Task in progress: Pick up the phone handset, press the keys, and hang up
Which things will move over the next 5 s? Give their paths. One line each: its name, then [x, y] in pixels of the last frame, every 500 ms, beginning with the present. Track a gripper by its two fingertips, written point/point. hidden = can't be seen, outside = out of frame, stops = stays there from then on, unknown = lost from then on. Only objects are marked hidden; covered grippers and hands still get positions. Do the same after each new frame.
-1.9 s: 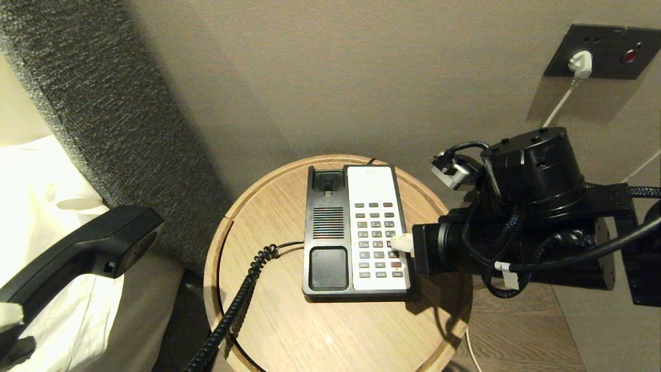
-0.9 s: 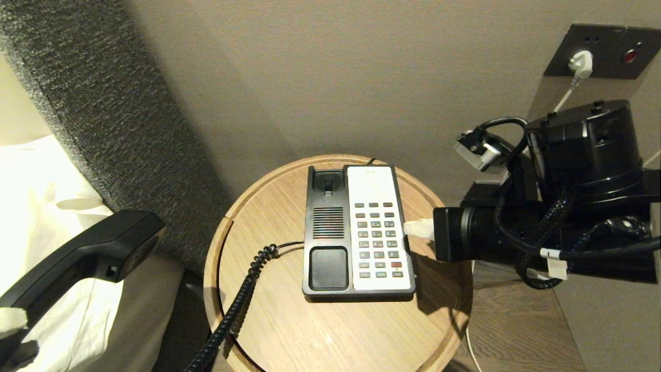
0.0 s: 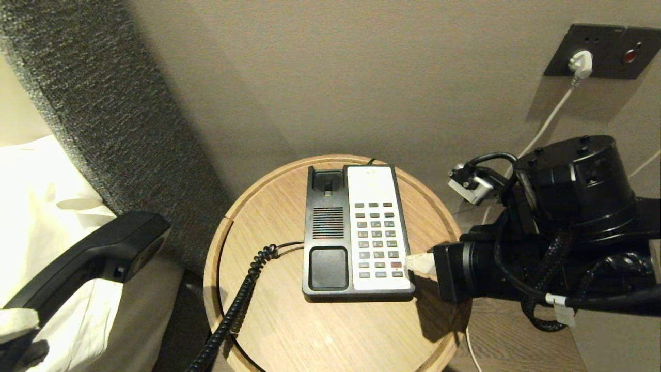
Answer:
robot's left gripper: [34, 340]/[23, 311] [43, 345]/[34, 317] [42, 344]/[34, 317] [43, 345]/[35, 318] [42, 346]/[34, 319] stops
robot's right gripper: [408, 261]/[409, 261] [406, 268]/[407, 268] [405, 275]/[407, 275] [401, 275]/[402, 274] [398, 274]/[399, 274] [399, 276]/[400, 276] [402, 263]/[403, 263] [404, 264]/[406, 264] [403, 266]/[404, 265] [403, 268]/[404, 268] [403, 275]/[405, 274]

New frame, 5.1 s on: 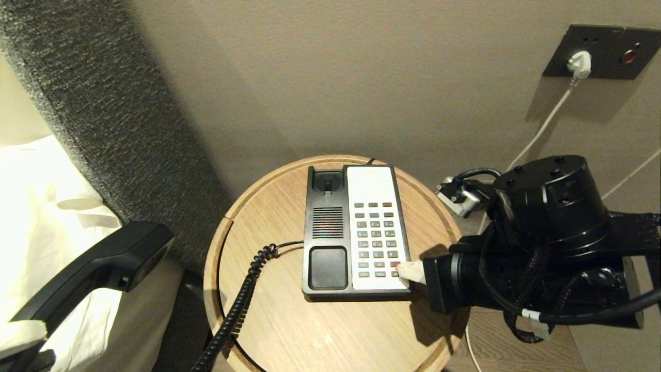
robot's left gripper: [41, 349]/[31, 322] [41, 350]/[32, 323] [41, 351]/[32, 324] [39, 352]/[29, 325] [39, 353]/[29, 326] [33, 351]/[22, 324] [26, 354]/[11, 328] [27, 357]/[14, 332] [29, 359]/[16, 333] [29, 361]/[15, 335] [26, 365]/[11, 340]

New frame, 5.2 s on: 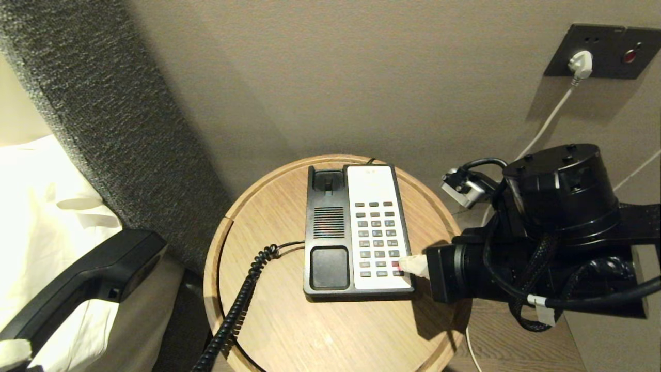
black phone handset: [60, 307] [63, 297] [91, 276] [192, 240] [268, 219] [307, 214] [314, 219] [318, 220] [321, 219] [326, 220] [328, 221]
robot's left gripper: [26, 367]/[12, 343] [32, 352]/[18, 332] [70, 311]/[61, 301] [203, 226]/[218, 211] [275, 196]/[299, 190] [294, 193]/[318, 188] [301, 201]/[325, 197] [306, 208]/[329, 205] [307, 206]/[331, 203] [314, 209]/[338, 206] [317, 217]/[341, 214]
robot's right gripper: [402, 263]/[403, 262] [418, 257]/[420, 257] [472, 267]/[473, 267] [489, 281]/[490, 281] [479, 247]/[480, 247] [478, 257]/[479, 257] [477, 259]/[478, 259] [475, 259]/[476, 259] [473, 263]/[474, 262] [472, 264]/[473, 264] [471, 269]/[472, 268]

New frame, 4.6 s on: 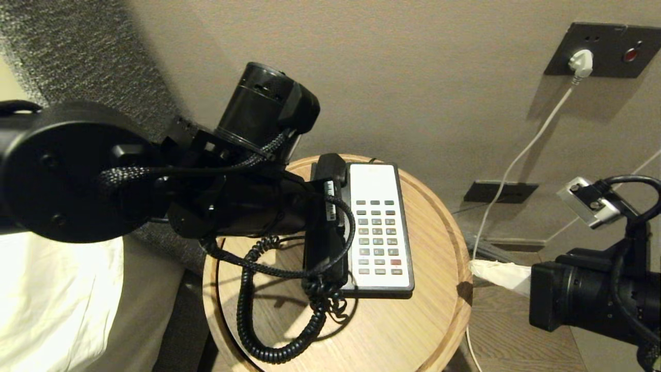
robot's left gripper: [315, 211]/[340, 208] [317, 217]/[341, 214] [302, 210]/[351, 202] [254, 200]/[292, 190] [145, 208]/[147, 206] [102, 214]/[104, 212] [77, 219]/[78, 217] [70, 230]/[71, 228] [70, 235]/[71, 233] [71, 239]/[72, 237] [69, 242]/[70, 240]
robot's right gripper: [471, 265]/[472, 265] [471, 269]/[472, 268] [471, 270]/[472, 270] [481, 282]/[482, 282] [505, 280]/[506, 280] [485, 265]/[486, 265] [429, 259]/[430, 258] [409, 260]/[410, 260] [404, 261]/[405, 261] [402, 265]/[403, 265] [405, 268]/[406, 268]

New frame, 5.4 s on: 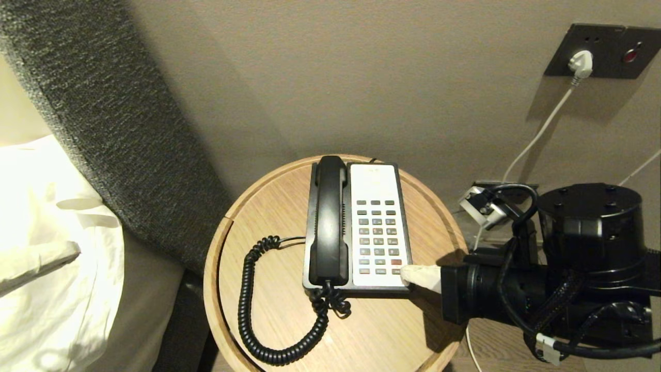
robot's left gripper: [69, 244]/[70, 242] [69, 245]/[70, 243] [69, 248]/[70, 246] [70, 253]/[71, 251] [69, 278]/[71, 276] [36, 311]/[38, 309] outside outside outside outside outside
robot's right gripper: [404, 271]/[405, 270] [401, 272]/[402, 272] [400, 276]/[401, 276] [401, 265]/[402, 265] [417, 261]/[418, 261] [469, 246]/[470, 246] [597, 263]/[598, 263] outside outside outside outside

